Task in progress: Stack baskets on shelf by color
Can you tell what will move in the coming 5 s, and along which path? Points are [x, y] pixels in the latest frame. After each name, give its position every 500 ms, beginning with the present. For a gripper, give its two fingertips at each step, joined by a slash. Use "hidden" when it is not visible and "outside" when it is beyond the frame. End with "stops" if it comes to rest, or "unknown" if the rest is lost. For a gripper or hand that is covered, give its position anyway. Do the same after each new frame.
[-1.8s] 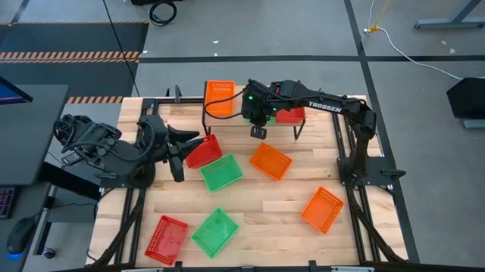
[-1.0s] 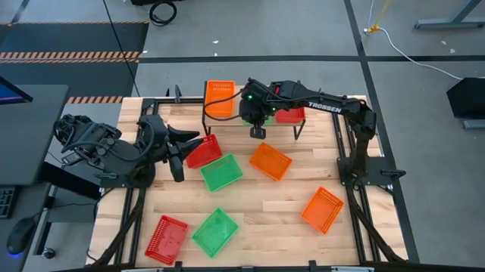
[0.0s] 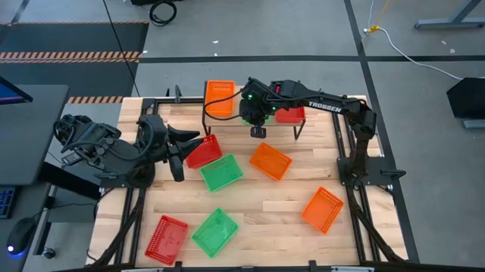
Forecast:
robot's left gripper: [200, 133]/[204, 139] [197, 131]/[201, 138] [198, 112]/[203, 122] [213, 119]/[214, 132] [216, 108]/[216, 120] [220, 115]/[220, 125] [221, 122]/[221, 131] [219, 122]/[219, 131] [215, 115]/[215, 122] [216, 119]/[216, 126] [214, 122]/[215, 130]
robot's right gripper: [247, 122]/[247, 119] [245, 120]/[246, 114] [256, 113]/[258, 105] [265, 129]/[267, 119] [267, 142]/[270, 132] [268, 146]/[272, 136] [268, 146]/[271, 136] [268, 146]/[271, 136] [268, 146]/[271, 136] [268, 144]/[271, 134] [270, 141]/[273, 131]

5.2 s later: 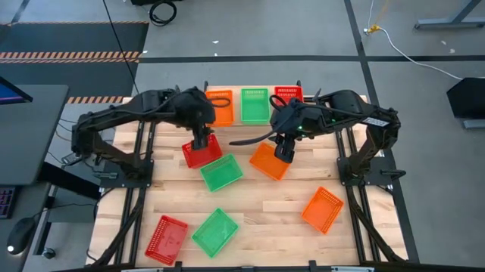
robot's left gripper: [214, 126]/[215, 134] [217, 137]/[217, 144] [214, 128]/[215, 134] [218, 132]/[218, 138] [214, 157]/[213, 163] [207, 161]/[205, 168] [191, 169]/[191, 177] [181, 182]/[181, 190] [185, 186]/[184, 194] [189, 183]/[188, 191] [202, 186]/[202, 194]
robot's right gripper: [269, 140]/[272, 129] [268, 141]/[271, 130] [268, 141]/[271, 131] [268, 140]/[271, 130] [268, 142]/[271, 131] [271, 145]/[274, 135] [262, 177]/[264, 168] [265, 191]/[270, 184] [260, 200]/[262, 191] [261, 191]/[263, 182] [279, 207]/[282, 198]

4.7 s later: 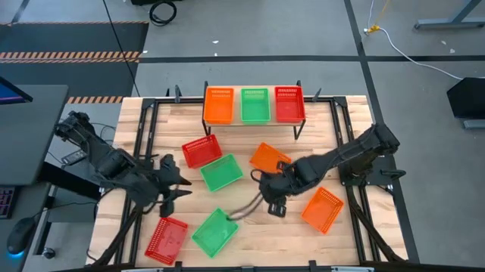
green plastic basket: [221, 173] [221, 173] [221, 173] [221, 173] [221, 173] [221, 173] [225, 175] [233, 159] [227, 118] [225, 97] [248, 95]
red plastic basket: [202, 151] [202, 151] [202, 151] [202, 151] [202, 151] [202, 151] [187, 145] [173, 138] stops
robot's left gripper: [192, 184]/[193, 192] [203, 178]/[203, 186] [202, 173]/[198, 181] [206, 175]/[199, 184] [210, 178]/[204, 186] [210, 179]/[205, 187] [214, 192]/[214, 193] [226, 179]/[226, 180] [220, 125]/[220, 126] [222, 113]/[222, 114] [249, 109]/[249, 110]
robot's right gripper: [271, 199]/[273, 190] [282, 206]/[285, 198] [291, 218]/[296, 211] [295, 218]/[300, 212] [295, 221]/[300, 215] [295, 222]/[300, 216] [296, 220]/[302, 214] [295, 216]/[300, 210] [293, 214]/[298, 207] [293, 214]/[298, 207] [293, 218]/[299, 212]

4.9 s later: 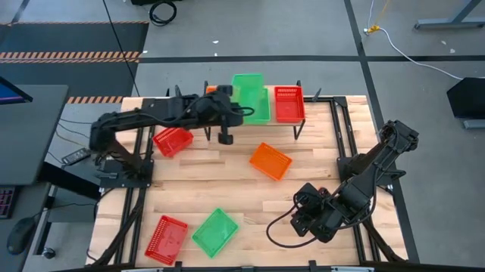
green plastic basket: [247, 94] [250, 98] [252, 102] [255, 107] [255, 107] [255, 105] [256, 98] [254, 103] stops
robot's left gripper: [244, 111]/[244, 112] [253, 112]/[253, 113] [255, 113]/[255, 114] [257, 109]/[257, 115] [256, 109]/[257, 116] [256, 111]/[256, 116] [256, 113]/[256, 114] [252, 114]/[253, 119] [252, 110]/[253, 116] [255, 121]/[255, 127] [230, 150]/[230, 155]

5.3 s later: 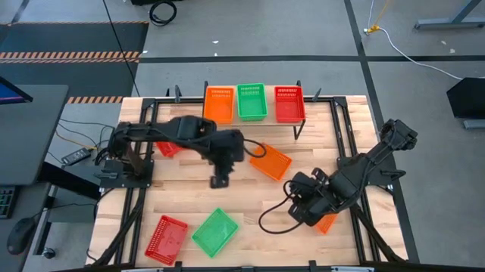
orange plastic basket: [322, 210] [322, 210] [322, 210] [323, 205] [324, 199] [324, 199] [324, 199] [303, 205] [288, 212] [283, 218] [279, 224]
robot's left gripper: [234, 165]/[234, 170] [274, 163]/[277, 167] [277, 165]/[280, 170] [264, 164]/[265, 170] [254, 176]/[254, 183] [257, 177]/[257, 183] [256, 178]/[257, 184] [257, 175]/[258, 180] [258, 168]/[258, 174] [251, 188]/[246, 194] [260, 209]/[251, 214]
robot's right gripper: [292, 198]/[297, 191] [321, 205]/[326, 197] [320, 228]/[326, 221] [309, 237]/[316, 229] [304, 230]/[311, 220] [319, 219]/[328, 207] [315, 223]/[322, 213] [306, 223]/[306, 222] [291, 235]/[289, 233] [286, 218]/[286, 217] [311, 218]/[316, 215]

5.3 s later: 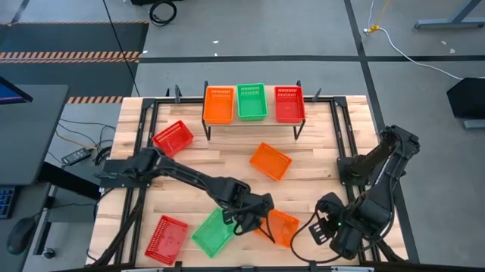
orange plastic basket: [277, 227] [276, 227] [274, 221] [277, 216] [268, 174] [257, 123] [240, 105] [224, 96] [218, 104] stops
robot's left gripper: [260, 215]/[251, 218] [259, 218]/[251, 219] [262, 220]/[256, 222] [260, 224]/[259, 224] [259, 190]/[259, 190] [252, 143]/[252, 144] [232, 126]/[232, 127] [224, 113]/[224, 113] [221, 107]/[221, 108] [222, 109]/[222, 110] [219, 111]/[219, 112]
robot's right gripper: [320, 227]/[327, 224] [318, 234]/[324, 230] [318, 242]/[324, 238] [321, 244]/[327, 240] [314, 239]/[319, 235] [311, 237]/[317, 233] [310, 234]/[315, 230] stops

